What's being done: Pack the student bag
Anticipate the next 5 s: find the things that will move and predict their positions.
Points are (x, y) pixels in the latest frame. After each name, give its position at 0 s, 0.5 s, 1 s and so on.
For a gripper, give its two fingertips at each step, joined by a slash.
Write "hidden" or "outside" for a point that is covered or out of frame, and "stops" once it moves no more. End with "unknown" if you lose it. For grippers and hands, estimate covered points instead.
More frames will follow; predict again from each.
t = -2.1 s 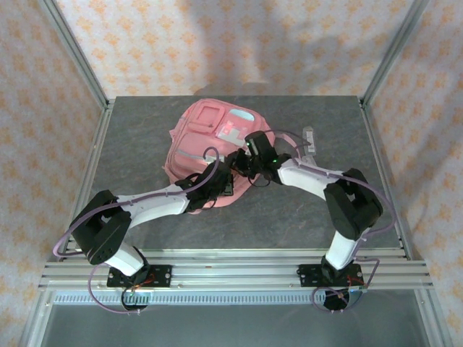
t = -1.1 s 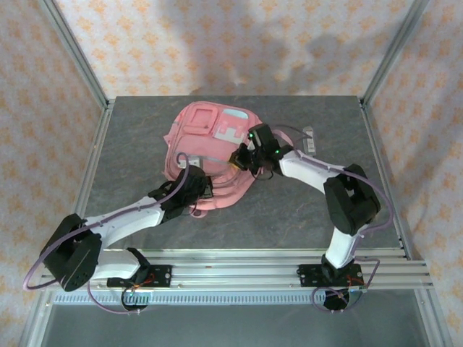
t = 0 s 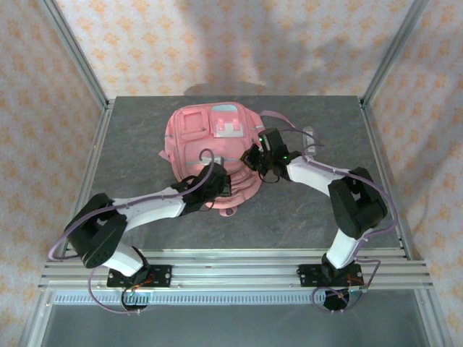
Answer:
clear pen case with blue end: (312, 168) (312, 168) (312, 168) (312, 168) (312, 168) (312, 168) (312, 168) (309, 168) (305, 168) (303, 171) (294, 166)
robot's left gripper: (227, 181)/(227, 181) (196, 184)/(196, 184) (224, 184)/(224, 184) (227, 186)/(227, 186) (208, 183)/(209, 183) (194, 185)/(208, 183) (217, 181)/(232, 181) (219, 184)/(234, 184) (221, 185)/(235, 184) (223, 162)/(239, 162) (229, 157)/(244, 164)
robot's right gripper: (243, 159)/(243, 159) (244, 152)/(245, 152) (254, 144)/(260, 150) (240, 160)/(245, 164) (240, 163)/(240, 163) (249, 143)/(263, 152) (309, 155)/(326, 170) (303, 158)/(319, 171) (299, 170)/(309, 176) (303, 175)/(308, 178) (302, 170)/(306, 172)

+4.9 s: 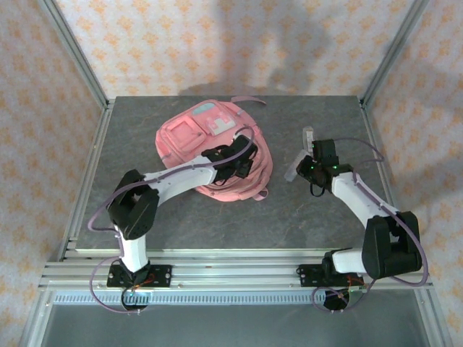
clear pen case with blue end: (296, 166) (287, 166) (287, 166) (287, 166) (287, 167) (291, 167) (285, 170) (274, 182) (273, 194) hidden hidden
robot's left gripper: (229, 158)/(244, 164) (235, 159)/(239, 161) (236, 155)/(236, 155) (231, 144)/(231, 144) (230, 143)/(230, 143) (230, 143)/(230, 143) (228, 135)/(228, 135) stops
robot's right gripper: (302, 168)/(307, 171) (297, 170)/(307, 177) (281, 172)/(297, 183) (274, 162)/(289, 174) (281, 167)/(292, 175) (286, 171)/(298, 178) (291, 173)/(294, 174) (258, 166)/(261, 166) (264, 177)/(280, 180) (265, 203)/(284, 205) (276, 205)/(282, 206)

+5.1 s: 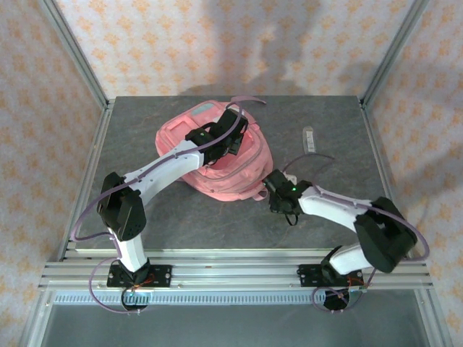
robot's right gripper: (278, 204)/(284, 205) (261, 175)/(267, 176) (241, 164)/(246, 165) (228, 151)/(235, 154) (224, 150)/(225, 151) (235, 154)/(244, 159) (302, 144)/(321, 157) (300, 139)/(318, 148) (303, 147)/(310, 150) (299, 146)/(307, 150) (290, 141)/(308, 151)

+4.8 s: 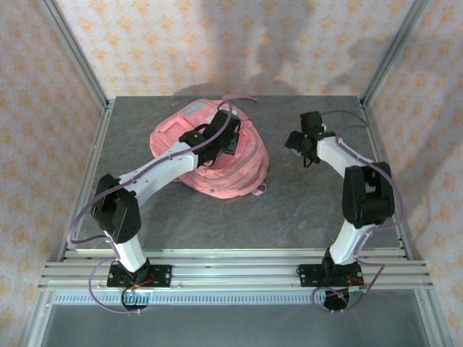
clear case with white label: (304, 142) (300, 140) (286, 139) (272, 138) (241, 154) (235, 151) (228, 150) hidden hidden hidden hidden
robot's left gripper: (226, 136)/(226, 136) (226, 136)/(226, 136) (226, 136)/(226, 136) (225, 136)/(225, 136) (224, 135)/(224, 135) (224, 134)/(224, 134) (224, 134)/(224, 134) (222, 137)/(223, 138) (192, 150)/(207, 148) (186, 164)/(197, 160) (199, 157)/(199, 157)
robot's right gripper: (293, 144)/(312, 153) (294, 144)/(307, 151) (301, 150)/(307, 154) (278, 140)/(284, 143) (241, 165)/(247, 165) (228, 150)/(239, 154) (227, 151)/(231, 153) (223, 157)/(228, 160) (242, 176)/(250, 178) (225, 182)/(233, 183) (212, 187)/(220, 188)

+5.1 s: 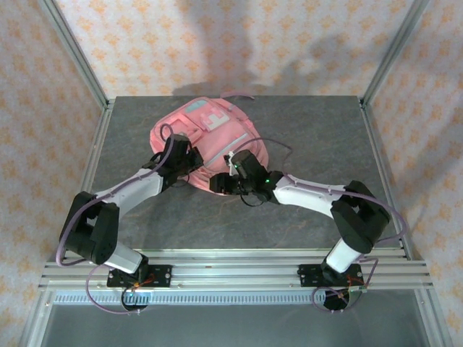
pink backpack: (209, 146) (216, 150) (218, 150) (219, 150) (219, 150) (219, 150) (219, 150) (220, 149) (218, 149) stops
robot's left gripper: (200, 158)/(200, 158) (214, 164)/(214, 164) (219, 165)/(219, 165) (221, 166)/(221, 166) (221, 166)/(221, 166) (222, 167)/(222, 167) (222, 167)/(222, 167) (222, 167)/(222, 167) (221, 166)/(221, 166) (214, 166)/(214, 166) (179, 155)/(187, 150)
robot's right gripper: (211, 185)/(219, 185) (216, 178)/(226, 181) (230, 179)/(231, 179) (235, 181)/(235, 181) (232, 184)/(238, 184) (232, 183)/(239, 184) (237, 188)/(242, 189) (237, 185)/(239, 185) (243, 185)/(243, 185) (242, 185)/(242, 185) (208, 183)/(208, 183)

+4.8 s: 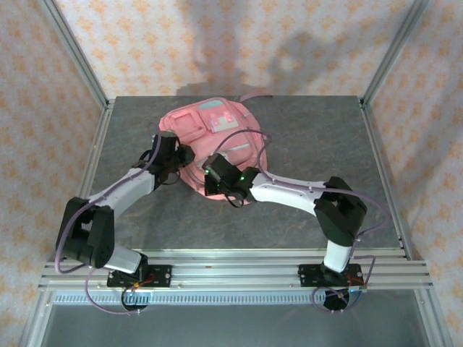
pink backpack: (215, 148) (214, 148) (213, 147) (212, 147) (207, 147) (207, 147) (206, 149) (206, 151) (206, 152) (206, 150) (208, 149)
robot's left gripper: (187, 155)/(191, 152) (190, 177)/(199, 171) (200, 171)/(200, 171) (193, 168)/(193, 168) (181, 163)/(181, 163) (181, 162)/(181, 162) (180, 162)/(180, 162) (156, 154)/(164, 148) (181, 176)/(191, 168) (193, 170)/(193, 170) (195, 168)/(195, 168)
robot's right gripper: (211, 182)/(211, 182) (207, 183)/(207, 183) (220, 184)/(220, 184) (242, 178)/(242, 178) (217, 175)/(226, 175) (215, 174)/(217, 174) (236, 171)/(236, 171) (207, 182)/(207, 182) (200, 185)/(200, 185) (204, 183)/(204, 183) (223, 170)/(223, 170)

